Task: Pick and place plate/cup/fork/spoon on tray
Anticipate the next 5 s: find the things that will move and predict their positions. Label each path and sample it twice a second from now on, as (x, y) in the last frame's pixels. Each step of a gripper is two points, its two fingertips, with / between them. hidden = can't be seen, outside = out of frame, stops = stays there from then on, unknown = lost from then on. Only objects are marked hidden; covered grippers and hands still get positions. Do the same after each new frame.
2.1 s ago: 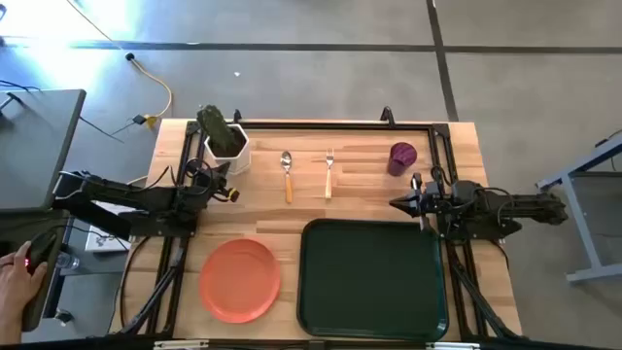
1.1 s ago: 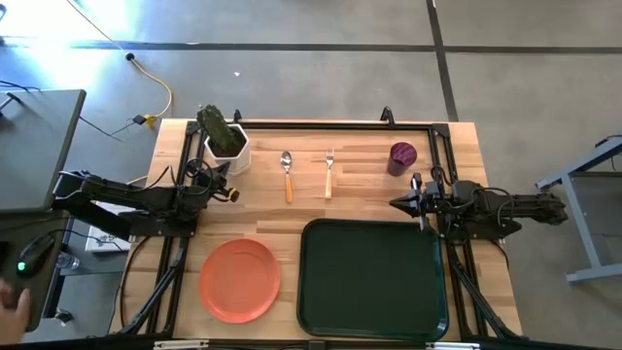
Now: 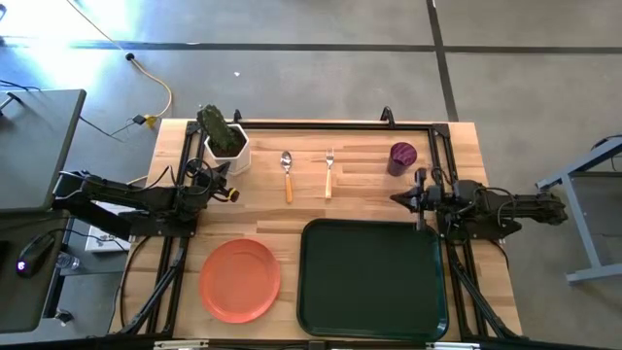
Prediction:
robot's left gripper: (229, 163)/(229, 163) (230, 162)/(230, 162) (225, 151)/(225, 151) (220, 145)/(220, 145) (234, 145)/(234, 145) (245, 158)/(246, 158) (263, 193)/(263, 193) (268, 185)/(270, 190) (272, 183)/(274, 189) (285, 182)/(287, 188) (295, 175)/(297, 180)
robot's right gripper: (392, 197)/(392, 197) (426, 142)/(426, 142) (409, 149)/(409, 149) (406, 138)/(409, 136) (394, 124)/(403, 120) (382, 98)/(391, 93) (338, 102)/(345, 96) (323, 111)/(330, 103) (350, 125)/(356, 118) (342, 121)/(347, 113) (334, 132)/(338, 124)

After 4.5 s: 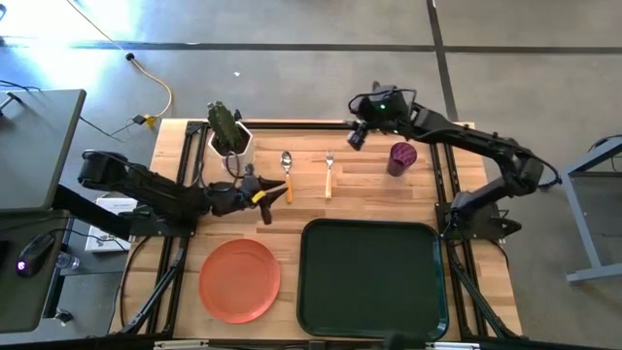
purple cup: (401, 158) (401, 158) (401, 158) (401, 158) (401, 158) (401, 158) (401, 158) (399, 157) (402, 155) (407, 161) (404, 176)
robot's left gripper: (285, 182)/(287, 188) (295, 175)/(297, 180) (299, 168)/(302, 173) (307, 169)/(308, 175) (306, 162)/(309, 169) (314, 154)/(318, 162) (320, 154)/(323, 162) (319, 154)/(322, 162) (320, 147)/(323, 155) (323, 153)/(325, 162) (307, 148)/(310, 156)
robot's right gripper: (342, 121)/(347, 113) (334, 132)/(338, 124) (354, 133)/(360, 126) (381, 145)/(388, 138) (388, 143)/(396, 137) (406, 147)/(415, 142) (401, 145)/(409, 141) (404, 147)/(405, 147) (411, 148)/(411, 148) (406, 145)/(406, 145) (395, 159)/(395, 159)

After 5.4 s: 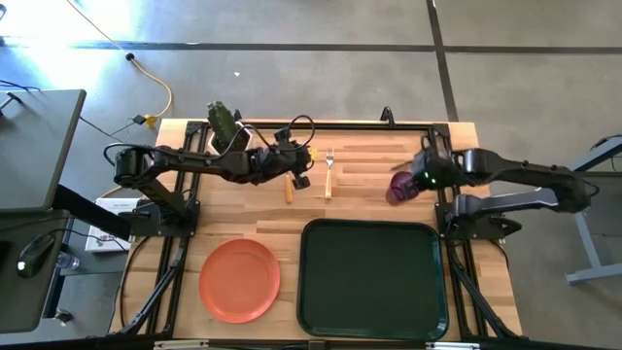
purple cup: (402, 188) (412, 224) (417, 240) (418, 242) stops
orange plate: (240, 280) (240, 280) (240, 280) (240, 280) (240, 280) (240, 280) (240, 280) (240, 280) (254, 289) (289, 286) (328, 278)
robot's left gripper: (308, 146)/(311, 154) (295, 146)/(299, 154) (289, 150)/(293, 157) (277, 143)/(282, 149) (261, 164)/(263, 172) (244, 190)/(244, 199) (245, 169)/(249, 177) (244, 170)/(247, 178) (252, 172)/(255, 180) (253, 172)/(255, 180) (258, 173)/(260, 181)
robot's right gripper: (411, 181)/(411, 181) (417, 220)/(417, 220) (426, 240)/(426, 240) (431, 243)/(438, 238) (405, 218)/(413, 214) (312, 219)/(317, 211) (271, 229)/(275, 221) (258, 250)/(261, 242) (268, 255)/(268, 255) (278, 247)/(278, 247) (348, 231)/(348, 230)

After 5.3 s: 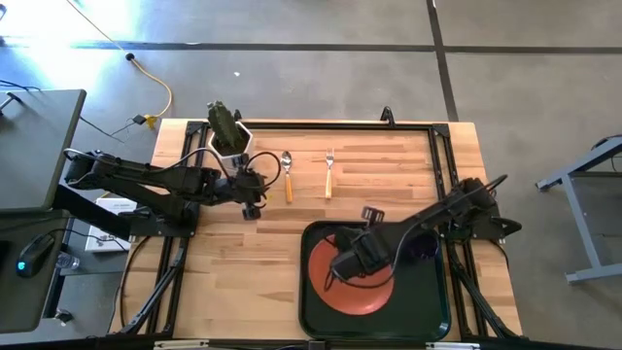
fork with wooden handle: (328, 174) (328, 174) (328, 174) (328, 174) (328, 174) (328, 174) (328, 174) (334, 180) (343, 195) (349, 210) (367, 238)
robot's left gripper: (266, 177)/(268, 186) (272, 174)/(274, 182) (284, 153)/(287, 161) (285, 152)/(289, 160) (278, 142)/(283, 149) stops
robot's right gripper: (358, 237)/(358, 237) (362, 241)/(362, 240) (364, 205)/(371, 195) (358, 154)/(369, 151) (330, 166)/(338, 165) (327, 174)/(336, 174) (325, 183)/(334, 181) (336, 190)/(338, 190) (343, 202)/(345, 201) (353, 226)/(355, 225) (367, 249)/(369, 248)

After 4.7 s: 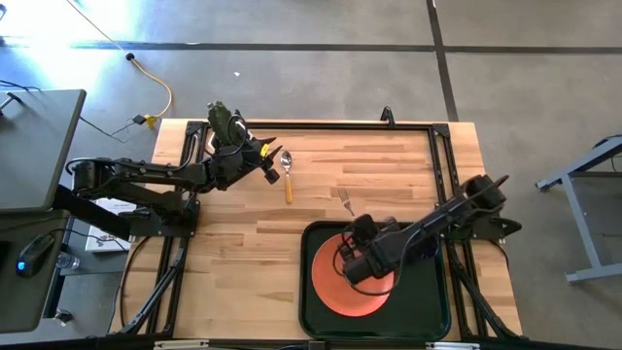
fork with wooden handle: (354, 214) (375, 254) (401, 283) (403, 281) (400, 287) stops
robot's left gripper: (275, 139)/(281, 145) (276, 139)/(281, 145) (276, 139)/(281, 146) (275, 140)/(281, 146) (275, 140)/(280, 147) (267, 133)/(273, 139) (271, 145)/(275, 153) (251, 138)/(256, 145) (254, 143)/(258, 150) stops
robot's right gripper: (358, 231)/(360, 230) (380, 268)/(382, 267) (406, 296)/(408, 296) (411, 292)/(413, 291) (406, 298)/(408, 297) (392, 301)/(404, 299) (357, 266)/(366, 261) (294, 192)/(300, 189) (285, 183)/(291, 181) (286, 181)/(291, 179) (292, 194)/(296, 191)

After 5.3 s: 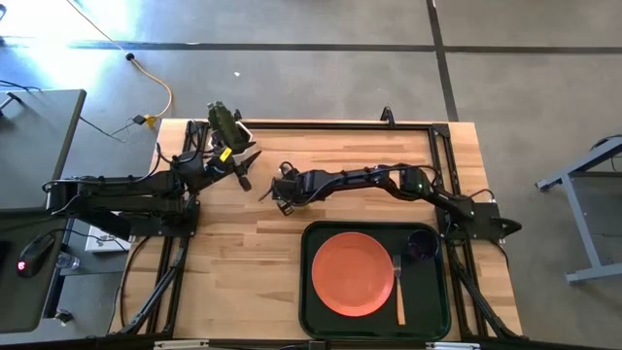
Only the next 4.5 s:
spoon with wooden handle: hidden hidden (383, 288) (390, 289) (402, 291) (414, 293) stops
robot's left gripper: (255, 143)/(260, 150) (255, 144)/(260, 151) (257, 144)/(262, 152) (258, 145)/(262, 152) (258, 145)/(262, 153) (258, 146)/(262, 153) (263, 154)/(266, 162) (261, 155)/(264, 164) (270, 150)/(272, 158) (257, 138)/(259, 146)
robot's right gripper: (299, 198)/(301, 197) (331, 200)/(332, 199) (365, 270)/(367, 269) (430, 321)/(432, 320) (421, 310)/(423, 310) (415, 305)/(420, 304) (375, 268)/(384, 261) (364, 180)/(372, 174) (315, 182)/(317, 177) (361, 152)/(362, 150)

